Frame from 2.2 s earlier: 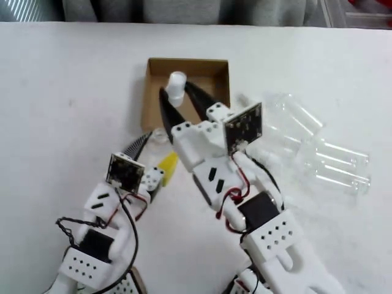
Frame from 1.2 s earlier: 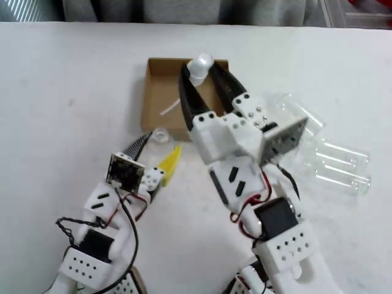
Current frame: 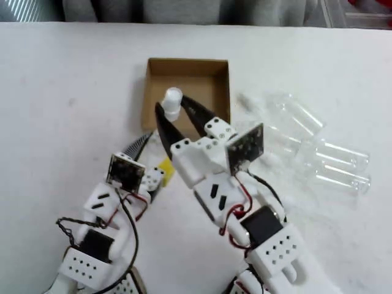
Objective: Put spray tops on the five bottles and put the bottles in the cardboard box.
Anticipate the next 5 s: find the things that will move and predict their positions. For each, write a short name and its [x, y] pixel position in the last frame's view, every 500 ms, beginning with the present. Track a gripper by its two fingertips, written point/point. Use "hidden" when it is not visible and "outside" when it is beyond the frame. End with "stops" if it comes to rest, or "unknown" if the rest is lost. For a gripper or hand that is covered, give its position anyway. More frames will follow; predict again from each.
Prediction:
white spray top: [172, 105] [162, 111] [159, 120] [162, 126] [164, 128] [158, 122] [143, 107] [130, 78] [142, 25] [161, 15] [168, 20]
clear plastic bottle: [159, 149] [159, 149] [159, 149] [159, 149] [159, 149] [155, 143] [143, 128] [134, 102] [143, 57] [157, 49] [164, 51]
left gripper: [152, 132]/[180, 145] [151, 132]/[180, 146] [151, 132]/[179, 146] [151, 132]/[179, 146] [151, 132]/[179, 146] [145, 126]/[176, 139] [130, 109]/[166, 119] [119, 81]/[158, 90] [128, 36]/[168, 45] [149, 25]/[180, 34] [156, 31]/[184, 37]
right gripper: [157, 103]/[182, 96] [149, 110]/[171, 102] [147, 120]/[166, 111] [150, 125]/[168, 114] [151, 124]/[184, 109] [162, 125]/[220, 106] [189, 128]/[245, 115] [212, 141]/[267, 134] [231, 153]/[286, 159] [233, 155]/[288, 162] [233, 156]/[287, 161]

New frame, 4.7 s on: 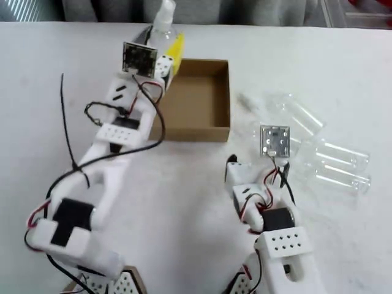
white spray top: [165, 15] [171, 24] [169, 29] [167, 35] [167, 37] [167, 36] [167, 38] [166, 40] [166, 42] stops
clear plastic bottle: [160, 48] [167, 54] [166, 58] [165, 63] [165, 64] [165, 64] [165, 65] [165, 68] [165, 70] stops
left gripper: [153, 24]/[183, 32] [159, 35]/[186, 40] [157, 41]/[184, 45] [156, 47]/[181, 51] [155, 48]/[181, 52] [155, 47]/[181, 51] [155, 48]/[182, 53] [154, 50]/[183, 57] [152, 51]/[186, 60] [150, 52]/[189, 62] [149, 53]/[192, 64]

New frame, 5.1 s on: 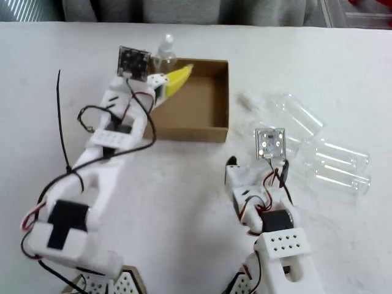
clear plastic bottle: [339, 178] [339, 178] [339, 178] [339, 178] [339, 178] [339, 178] [337, 178] [333, 178] [331, 178] stops
left gripper: [148, 53]/[192, 65] [129, 66]/[185, 84] [83, 108]/[146, 118] [88, 152]/[152, 165] [97, 163]/[145, 176] [103, 165]/[132, 177] [107, 167]/[125, 177] [109, 168]/[124, 176] stops
right gripper: [233, 157]/[287, 160] [237, 161]/[290, 166] [253, 176]/[306, 181] [314, 177]/[374, 176] [334, 168]/[387, 170] [341, 157]/[384, 165] [340, 156]/[374, 158] [333, 161]/[358, 150] [328, 165]/[346, 144] [327, 166]/[346, 144] [326, 167]/[339, 145]

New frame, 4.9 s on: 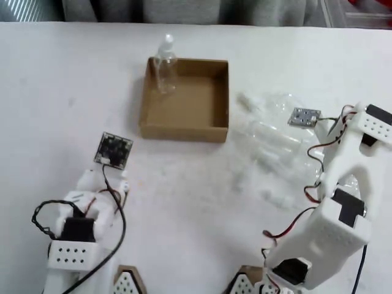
clear plastic bottle: [338, 155] [336, 155] [340, 156] [344, 157] hidden [386, 185] hidden hidden hidden hidden hidden
clear plastic bottle: [330, 176] [330, 176] [334, 175] [339, 175] [331, 176] stops
right gripper: [326, 167]/[340, 145] [326, 167]/[336, 146] [331, 167]/[342, 146] [336, 168]/[348, 147] [371, 185]/[386, 164] [376, 193]/[389, 172] outside outside outside outside outside

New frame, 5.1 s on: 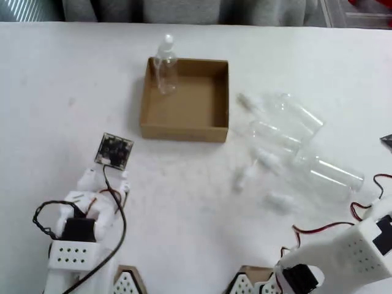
left gripper: [110, 168]/[123, 175] [110, 168]/[123, 175] [110, 168]/[123, 175] [110, 168]/[123, 175] [110, 168]/[123, 175] [110, 168]/[123, 175] [145, 166]/[156, 175] [180, 164]/[190, 175] [214, 162]/[224, 175] [242, 166]/[251, 181] [251, 169]/[264, 186]

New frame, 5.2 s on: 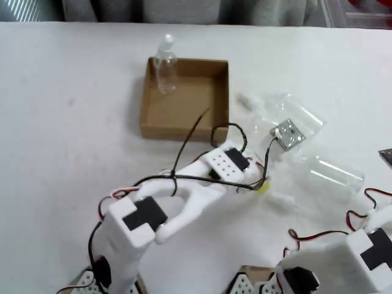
left gripper: [250, 170]/[266, 187] [230, 174]/[241, 189] [211, 178]/[216, 192] [191, 181]/[191, 195] [164, 181]/[165, 193] [156, 181]/[162, 189] [154, 187]/[161, 195] [151, 195]/[158, 202] [152, 198]/[158, 205] [161, 182]/[168, 189] [165, 169]/[173, 176]

